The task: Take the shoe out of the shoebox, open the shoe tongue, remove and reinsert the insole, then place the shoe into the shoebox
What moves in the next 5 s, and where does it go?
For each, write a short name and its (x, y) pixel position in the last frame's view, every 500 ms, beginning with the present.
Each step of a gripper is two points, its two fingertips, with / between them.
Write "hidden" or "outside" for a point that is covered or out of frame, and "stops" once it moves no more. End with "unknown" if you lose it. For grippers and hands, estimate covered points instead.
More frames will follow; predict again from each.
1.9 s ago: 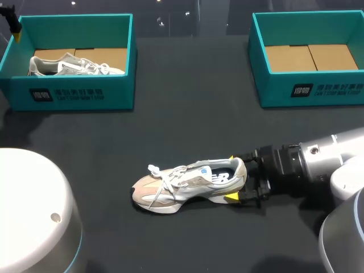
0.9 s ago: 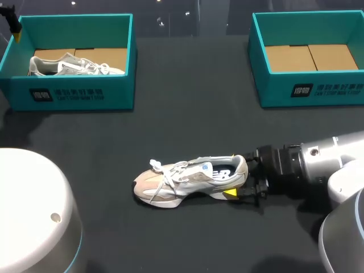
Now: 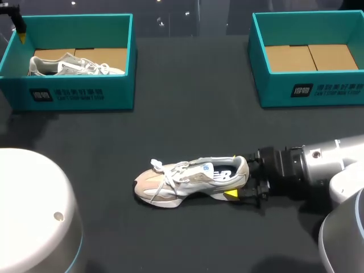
robot's left gripper: (21, 42)/outside (41, 61)/(8, 74) (49, 68)/(25, 87) (61, 85)/(46, 108) (82, 112)/(88, 137) (88, 116)/(103, 141) (102, 138)/(130, 155) (130, 150)/(166, 154) (140, 153)/(176, 155) (163, 159)/(198, 158) (181, 160)/(214, 161)

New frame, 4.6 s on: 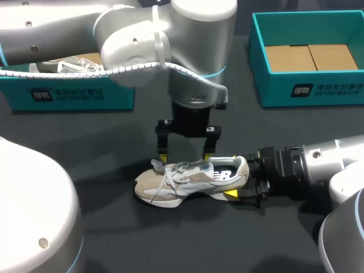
robot's left gripper: (168, 159)/(202, 158) (183, 161)/(215, 162) (186, 168)/(218, 172) (187, 171)/(209, 175) (184, 168)/(202, 174) (191, 166)/(204, 171) (197, 167)/(199, 168) (187, 165)/(194, 167) (189, 165)/(190, 166) (159, 167)/(160, 167) (141, 176)/(148, 176)

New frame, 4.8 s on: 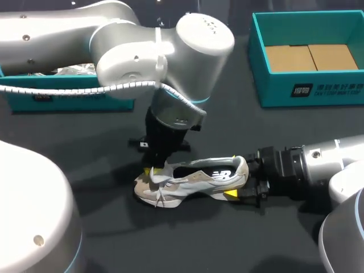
robot's left gripper: (149, 172)/(151, 172) (132, 177)/(146, 178) (135, 171)/(152, 173) (148, 147)/(167, 151) (166, 134)/(178, 140) (182, 132)/(182, 132) (190, 141)/(190, 142) (198, 146)/(198, 146) (212, 158)/(212, 158) (219, 165)/(219, 165) (214, 174)/(214, 174)

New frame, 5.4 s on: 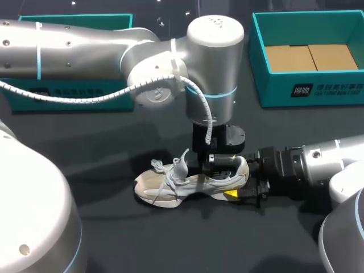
blue and black insole: (193, 181) (193, 182) (193, 182) (193, 182) (193, 181) (193, 179) (194, 177) (194, 174) (197, 173) (201, 174) (201, 174)
robot's left gripper: (204, 178)/(204, 178) (205, 184)/(205, 186) (207, 180)/(208, 191) (207, 179)/(208, 189) (208, 181)/(209, 182) (202, 177)/(203, 178) (194, 176)/(194, 177) (200, 173)/(200, 173) (207, 164)/(207, 165) (212, 161)/(213, 166) (216, 159)/(219, 173)

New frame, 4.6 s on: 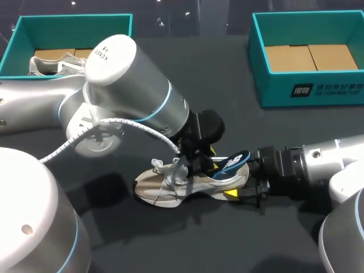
blue and black insole: (201, 174) (201, 174) (201, 174) (201, 174) (201, 172) (202, 168) (210, 160) (210, 162) (210, 161) (216, 157) (225, 150)
robot's left gripper: (213, 159)/(214, 168) (217, 160)/(220, 175) (225, 163)/(230, 178) (227, 162)/(231, 174) (223, 163)/(226, 171) (224, 163)/(224, 164) (228, 150)/(228, 152) (225, 153)/(228, 158) (225, 157)/(227, 159) (233, 151)/(234, 152) (238, 143)/(239, 144)

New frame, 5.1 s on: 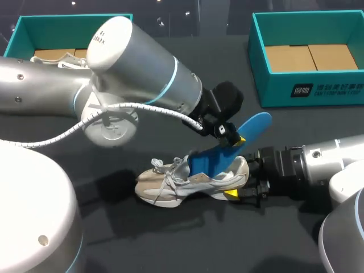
blue and black insole: (227, 149) (232, 131) (234, 114) (225, 99) (224, 93) (216, 95) (201, 98) (185, 104) (180, 107) stops
robot's left gripper: (242, 141)/(242, 142) (245, 132)/(246, 134) (255, 100)/(256, 101) (238, 92)/(238, 93) (241, 81)/(241, 82) (228, 87)/(228, 88) (211, 83)/(211, 83) (192, 93)/(192, 94) (187, 95)/(187, 96) stops
robot's right gripper: (225, 193)/(224, 169) (225, 193)/(224, 169) (225, 193)/(224, 169) (225, 193)/(224, 169) (225, 193)/(224, 169) (225, 193)/(224, 169) (225, 193)/(224, 169) (225, 193)/(224, 169) (225, 193)/(224, 169) (232, 194)/(231, 167) (240, 187)/(240, 162)

